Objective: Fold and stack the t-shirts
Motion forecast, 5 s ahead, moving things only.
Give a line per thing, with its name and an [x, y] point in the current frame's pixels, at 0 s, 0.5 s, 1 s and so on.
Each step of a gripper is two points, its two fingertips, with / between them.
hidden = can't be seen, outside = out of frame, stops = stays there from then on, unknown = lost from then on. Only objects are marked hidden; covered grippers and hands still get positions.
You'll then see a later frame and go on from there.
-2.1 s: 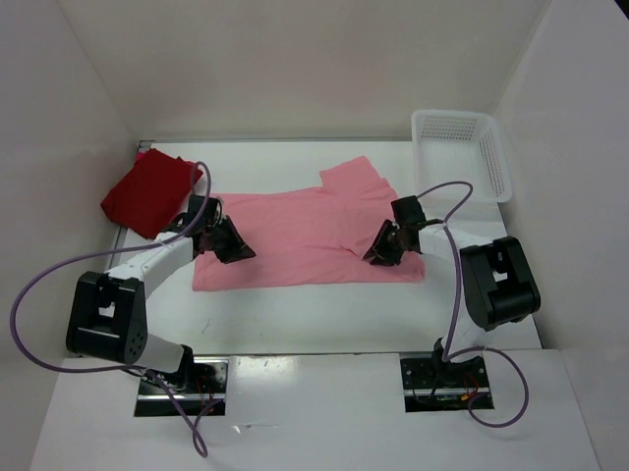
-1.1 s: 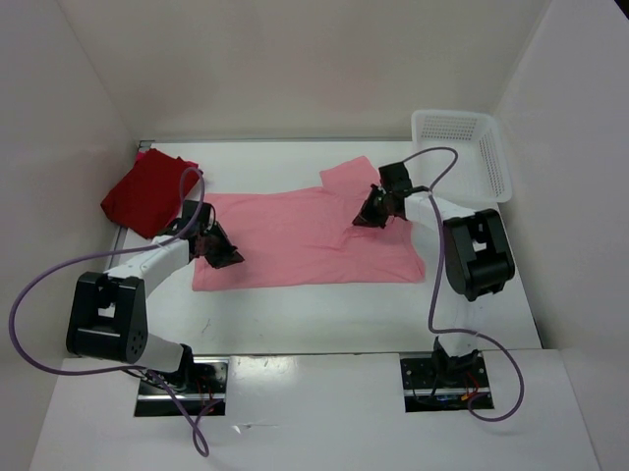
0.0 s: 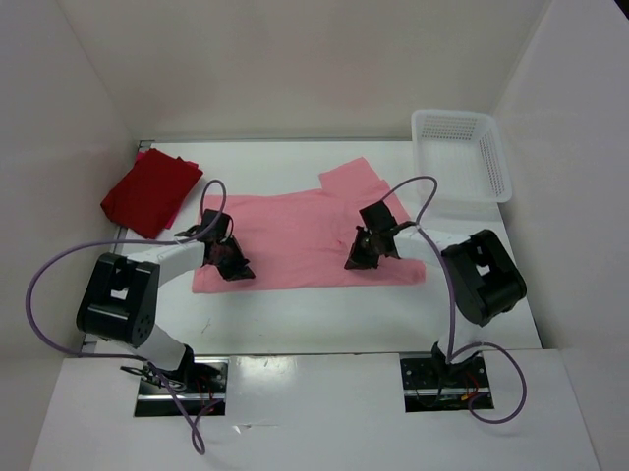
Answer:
pink t-shirt: [316, 237] [317, 256] [317, 256] [317, 256] [317, 256] [317, 256] [316, 255] [316, 255] [316, 256] [314, 261] [311, 270]
robot's left gripper: [253, 276]/[253, 276] [247, 280]/[251, 277] [207, 213]/[215, 205] [198, 214]/[207, 207] [201, 213]/[203, 211] [202, 210]/[202, 210] [200, 200]/[200, 200] [205, 203]/[205, 203] [206, 206]/[206, 206] [197, 209]/[197, 209] [192, 228]/[192, 228]
robot's right gripper: [346, 267]/[346, 267] [347, 280]/[348, 281] [341, 244]/[341, 244] [340, 247]/[340, 247] [331, 215]/[335, 217] [351, 176]/[362, 179] [354, 169]/[367, 172] [360, 172]/[363, 173] [367, 178]/[367, 178] [400, 215]/[400, 215] [418, 235]/[418, 235]

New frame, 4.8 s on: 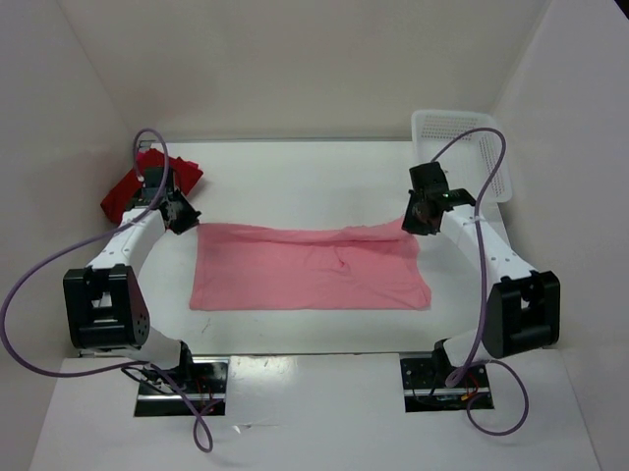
robot's left gripper: [196, 222]/[196, 222] [193, 238]/[193, 238] [186, 249]/[189, 245] [223, 253]/[227, 250] [223, 256]/[225, 253] [222, 255]/[225, 252] [221, 252]/[223, 249] [220, 248]/[222, 245] [223, 245]/[226, 243] [216, 242]/[218, 239] [204, 240]/[206, 236]
robot's right gripper: [411, 230]/[411, 230] [419, 246]/[419, 246] [416, 257]/[418, 257] [362, 247]/[372, 250] [350, 252]/[362, 255] [354, 251]/[354, 251] [353, 275]/[353, 275] [347, 275]/[348, 276] [397, 235]/[407, 241] [408, 238]/[408, 238] [412, 231]/[419, 235]

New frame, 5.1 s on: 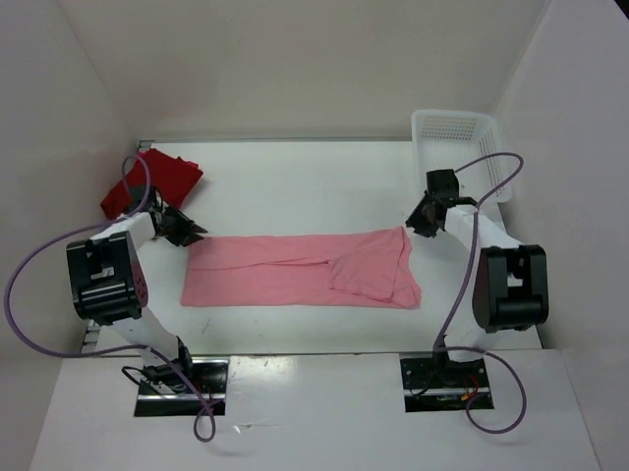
pink t-shirt: [305, 270] [305, 270] [301, 266] [287, 251] [272, 234] [264, 221] [264, 221] [280, 229] [307, 232] [308, 233] [308, 240]
robot's left gripper: [204, 236]/[207, 232] [241, 243]/[245, 240] [221, 251]/[225, 247] [231, 230]/[237, 225] [237, 231]/[246, 225] [230, 234]/[230, 234] [210, 236]/[212, 234] [223, 239]/[228, 237] [248, 283]/[267, 276] [253, 307]/[263, 303] [261, 314]/[261, 314]
robot's right gripper: [409, 226]/[414, 229] [369, 282]/[369, 282] [368, 271]/[368, 272] [348, 256]/[348, 256] [297, 178]/[298, 179] [282, 214]/[282, 214] [248, 269]/[261, 272] [284, 274]/[284, 274] [333, 287]/[347, 292] [332, 313]/[344, 318] [335, 317]/[335, 317]

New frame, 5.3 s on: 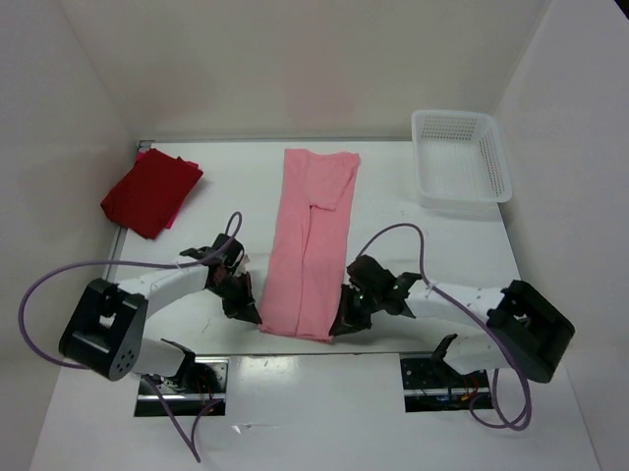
pink t-shirt: [309, 245] [314, 233] [317, 223] [317, 221] [317, 221] [317, 221] [316, 221] [316, 221] [316, 226] [316, 260] [320, 247]
robot's left gripper: [261, 322]/[261, 322] [265, 261]/[265, 261] [278, 225]/[278, 225] [270, 215]/[275, 212] [287, 259]/[291, 258] [283, 267]/[287, 265] [273, 266]/[279, 263] [269, 275]/[277, 271] [274, 272]/[274, 272] [258, 296]/[258, 296] [294, 201]/[294, 201]
robot's right gripper: [331, 333]/[331, 333] [346, 272]/[346, 272] [354, 240]/[354, 240] [354, 220]/[358, 222] [314, 241]/[314, 241] [317, 234]/[317, 234] [331, 197]/[331, 197] [341, 270]/[353, 274] [342, 276]/[342, 276] [338, 315]/[338, 315] [359, 234]/[359, 234]

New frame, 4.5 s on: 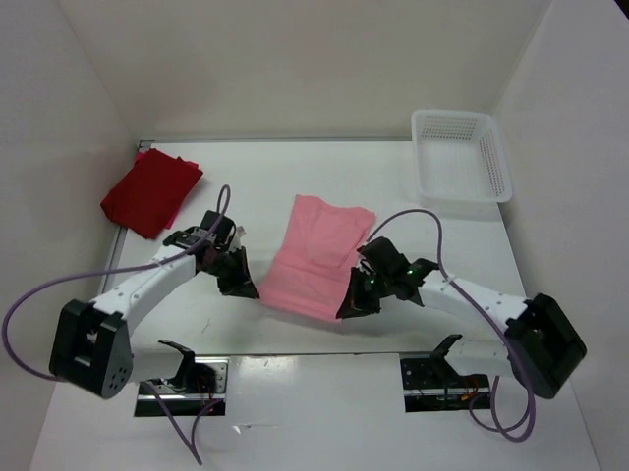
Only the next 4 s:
pink t-shirt: [316, 260] [320, 247] [323, 234] [323, 234] [333, 231] [243, 198] [161, 176] [152, 190] [152, 190]
robot's left gripper: [258, 296]/[258, 296] [294, 201]/[294, 201] [291, 196]/[300, 192] [276, 236]/[294, 229] [310, 229]/[310, 229] [269, 151]/[269, 151] [159, 215]/[168, 188] [223, 218]/[241, 201] [275, 229]/[295, 215]
robot's right gripper: [338, 315]/[338, 315] [359, 234]/[359, 234] [358, 211]/[366, 217] [351, 227]/[351, 227] [347, 232]/[359, 238] [354, 241]/[369, 249] [351, 248]/[366, 255] [359, 258]/[359, 258] [343, 253]/[368, 259]

